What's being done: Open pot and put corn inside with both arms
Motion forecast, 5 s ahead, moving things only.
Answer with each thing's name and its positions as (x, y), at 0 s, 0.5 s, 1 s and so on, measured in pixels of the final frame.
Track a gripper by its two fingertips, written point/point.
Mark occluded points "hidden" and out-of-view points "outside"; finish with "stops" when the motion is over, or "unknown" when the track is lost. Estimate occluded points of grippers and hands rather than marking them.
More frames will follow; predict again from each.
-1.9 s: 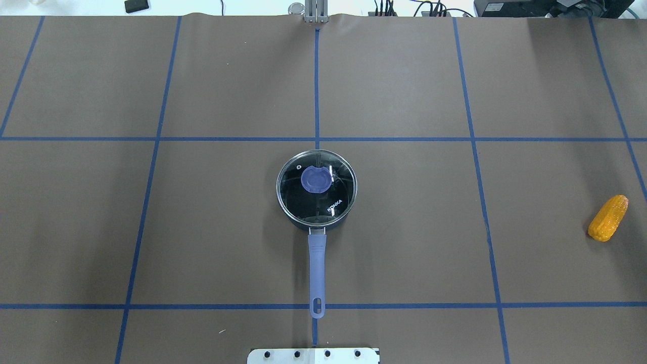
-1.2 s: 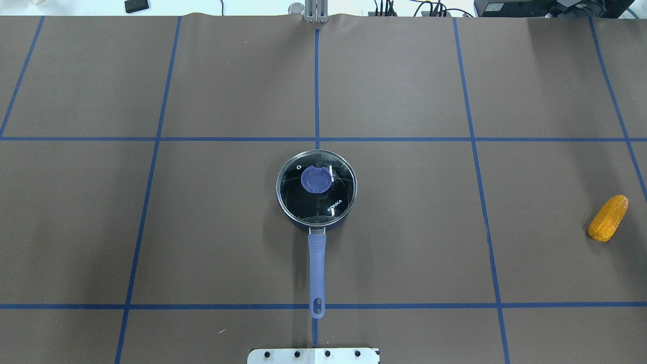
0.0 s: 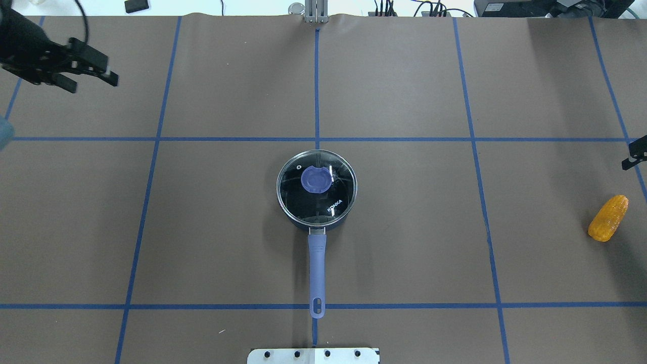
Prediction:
yellow corn cob: (608, 218) (608, 218) (608, 218) (608, 218) (608, 218) (605, 217) (602, 214) (595, 201) (584, 173) (572, 145) (568, 132)
robot's left gripper: (75, 87)/(114, 82) (172, 115)/(217, 107) (216, 133)/(262, 125) (241, 134)/(286, 126) (245, 135)/(290, 127) (246, 135)/(290, 127) (245, 135)/(290, 127) (250, 134)/(294, 126) (275, 151)/(318, 145) (291, 171)/(333, 168) (295, 173)/(336, 170)
robot's right gripper: (624, 167)/outside (617, 181)/outside (605, 187)/(644, 199) (591, 196)/(629, 208) (594, 204)/(631, 216) (598, 210)/(627, 219) (598, 209)/(614, 214) (587, 198)/(601, 203) (568, 158)/(582, 163) (559, 129)/(573, 135) (562, 116)/(575, 122)

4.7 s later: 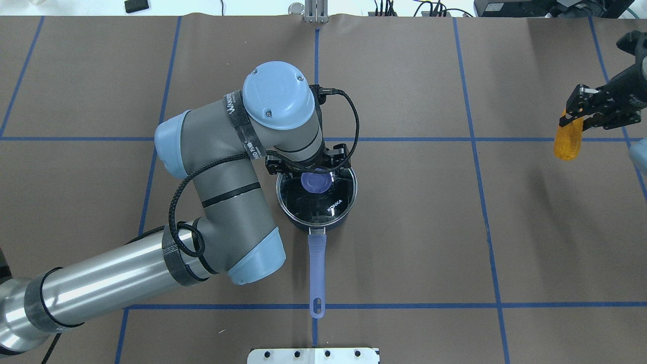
glass lid with blue knob: (316, 187) (316, 187) (316, 187) (308, 185) (274, 175) (207, 161) (143, 152) (101, 157) (77, 166) (70, 170) (65, 173)
yellow corn cob: (568, 134) (568, 131) (568, 127) (562, 122) (532, 114) (461, 131) (394, 160) (347, 191) (323, 217) (317, 216) (315, 209)
robot's left gripper: (293, 172)/(334, 169) (296, 175)/(336, 172) (301, 174)/(329, 173) (302, 172)/(330, 173) (261, 161)/(290, 165) (191, 135)/(218, 143) (127, 133)/(150, 141) (84, 144)/(104, 153) (63, 151)/(83, 160) (57, 156)/(77, 164) (52, 159)/(72, 168)
robot's right gripper: (560, 124)/(574, 129) (562, 115)/(576, 121) (562, 114)/(576, 120) (559, 112)/(573, 118) (525, 101)/(539, 108) (447, 110)/(461, 119) (388, 138)/(403, 147) (339, 175)/(355, 183) (322, 198)/(338, 205) (316, 202)/(331, 209) (314, 190)/(329, 196)

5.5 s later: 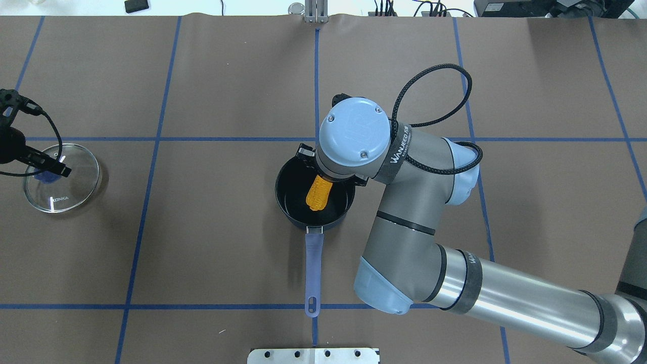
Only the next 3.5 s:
yellow corn cob: (320, 189) (317, 192) (313, 196) stops
robot's left gripper: (47, 164)/(67, 172) (44, 162)/(69, 173) (43, 158)/(72, 171) (24, 145)/(52, 156) outside/(8, 136) outside outside outside
robot's right gripper: (320, 170)/(335, 176) (319, 167)/(334, 173) (308, 161)/(337, 173) (338, 127)/(377, 138) (449, 95)/(488, 99) (572, 95)/(609, 93) outside outside

